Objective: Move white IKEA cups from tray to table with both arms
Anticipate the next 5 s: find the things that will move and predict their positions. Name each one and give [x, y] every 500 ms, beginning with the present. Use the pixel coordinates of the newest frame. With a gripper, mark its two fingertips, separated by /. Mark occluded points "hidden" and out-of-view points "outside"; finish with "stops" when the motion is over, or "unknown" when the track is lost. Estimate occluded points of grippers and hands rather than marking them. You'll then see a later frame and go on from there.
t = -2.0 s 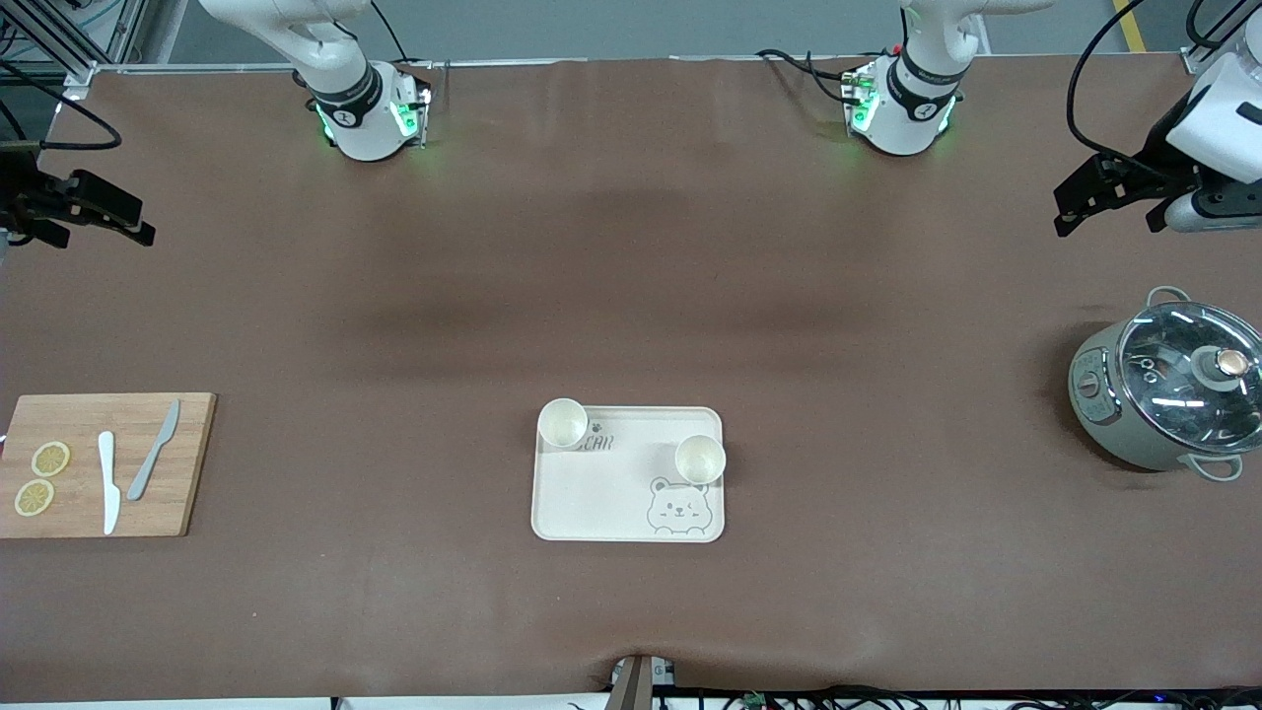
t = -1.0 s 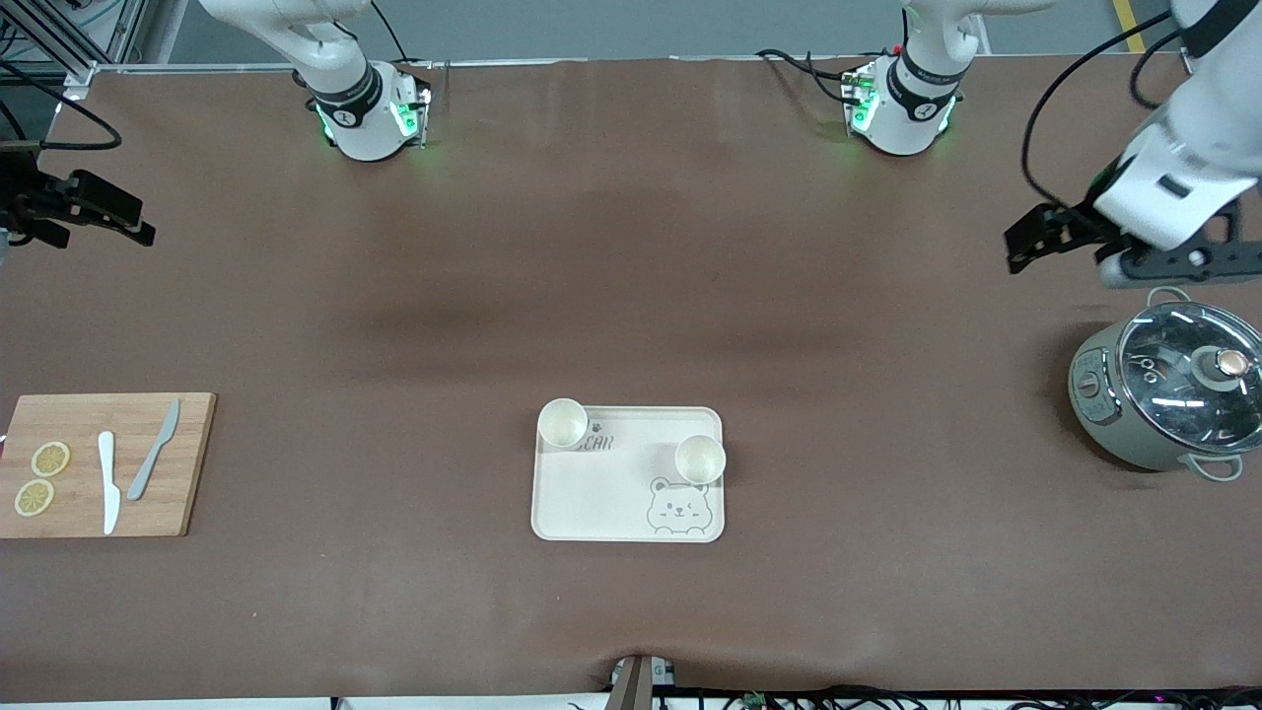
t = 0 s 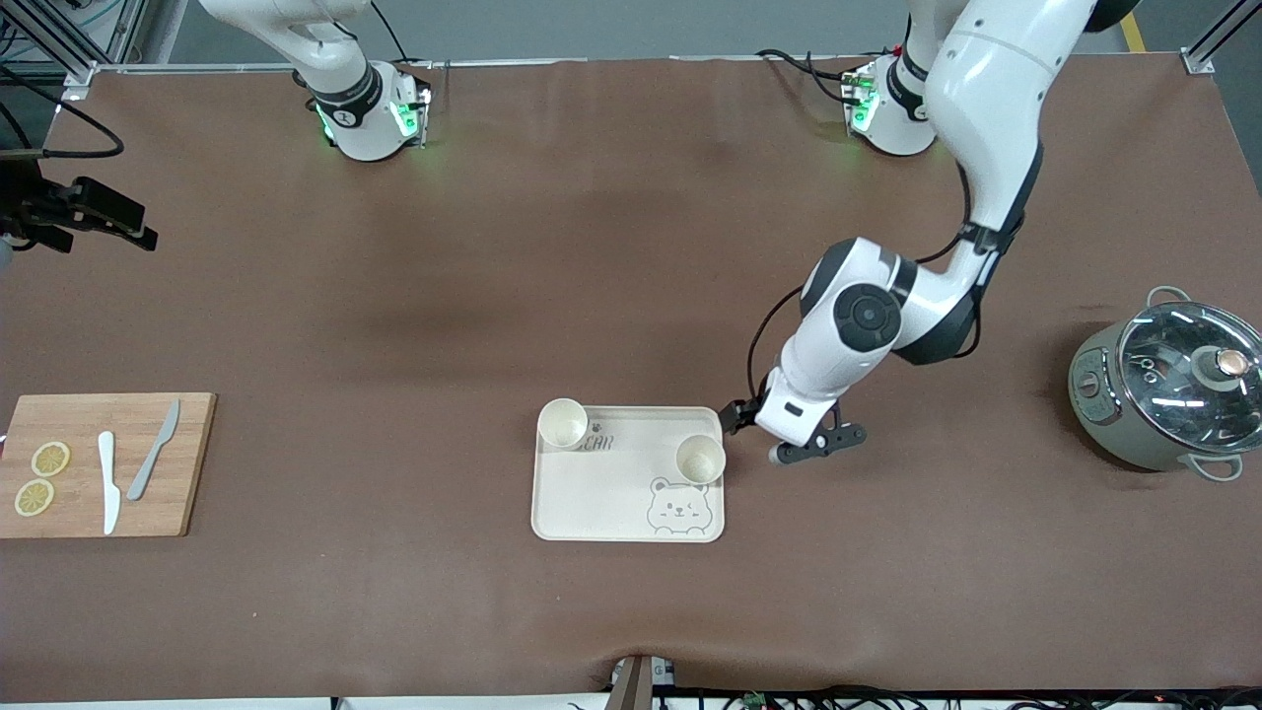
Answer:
white cup: [698, 460] [698, 460] [698, 460] [708, 466] [718, 473] [816, 473] [889, 432] [909, 417] [920, 408] stops
robot's left gripper: [733, 427]/[785, 414] [715, 463]/[756, 450] [702, 459]/[731, 451] [712, 455]/[714, 455] [732, 473]/[734, 472] [832, 472]/[834, 471] [906, 431]/[907, 431] [938, 414]/[940, 414] [933, 400]/[935, 400] [919, 408]/[935, 401] [916, 423]/[963, 403]
robot's right gripper: [76, 245]/[153, 242] [99, 268]/[173, 265] [117, 283]/[188, 281] [130, 300]/[197, 302] [124, 307]/[188, 311] [139, 316]/[205, 317] [208, 369]/[273, 366] [309, 391]/[369, 390] [410, 403]/[467, 410] [471, 408]/[525, 419] [501, 411]/[551, 427]

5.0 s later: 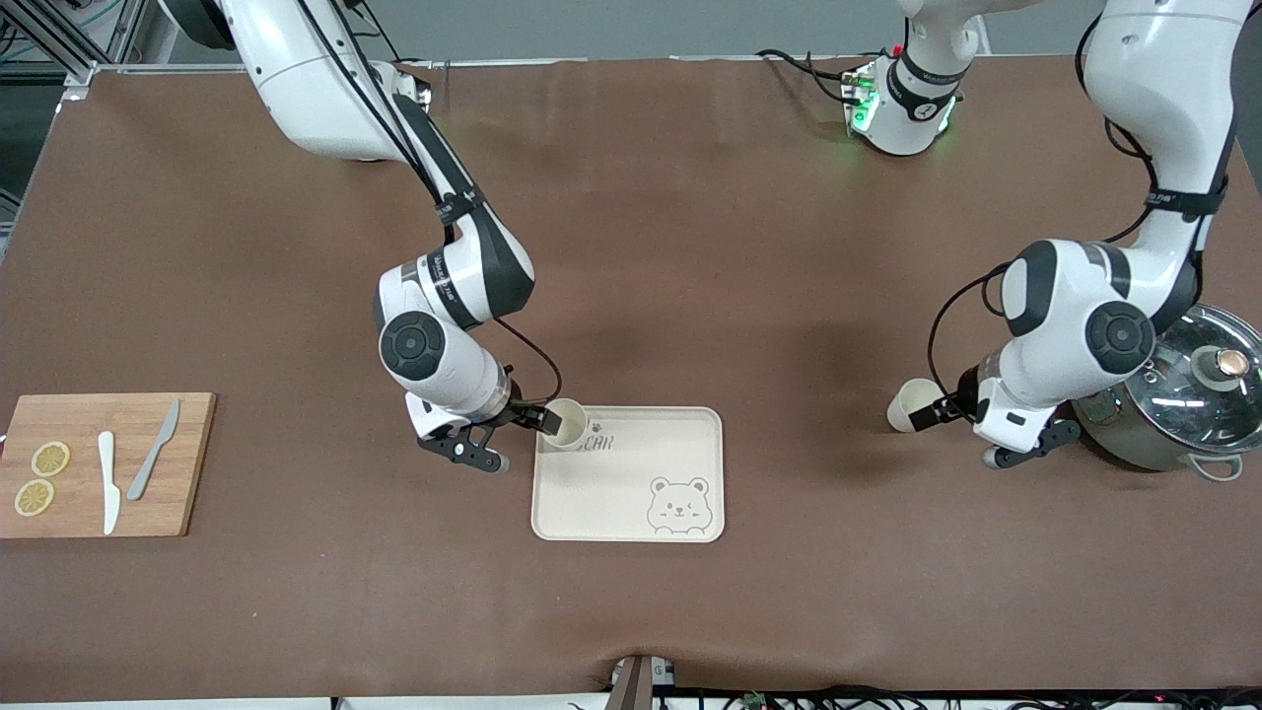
white cup: [564, 424] [564, 424] [564, 424] [510, 416] [456, 409] [397, 396] [302, 351] [290, 333] stops
robot's left gripper: [916, 423]/[963, 403] [976, 413]/[1032, 388] [1046, 404]/[1110, 382] [1092, 361]/[1162, 340] [1103, 307]/[1181, 290] [1089, 275]/[1172, 265] [1076, 263]/[1157, 256] [1070, 264]/[1150, 257] stops
robot's right gripper: [501, 411]/[551, 427] [512, 411]/[549, 426] [533, 411]/[558, 422] [547, 420]/[548, 421] [499, 411]/[500, 412] [369, 391]/[370, 391] [279, 354]/[280, 354] [267, 336]/[267, 336] [269, 334]/[272, 334] [259, 333]/[285, 329] [243, 320]/[286, 311]

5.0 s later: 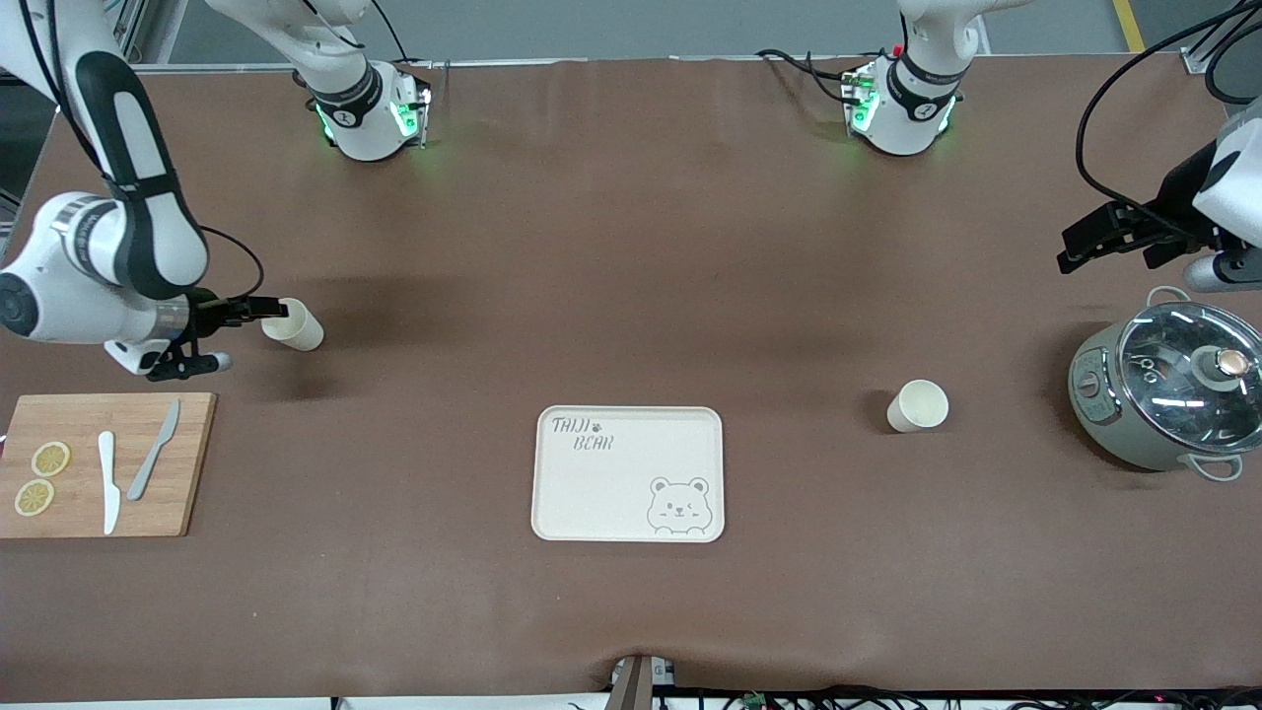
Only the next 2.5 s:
robot's right gripper: [243, 320]/[286, 311] [152, 348]/[210, 327] [91, 340]/[166, 320] [58, 250]/[137, 247] [65, 237]/[152, 236] [57, 243]/[141, 240]

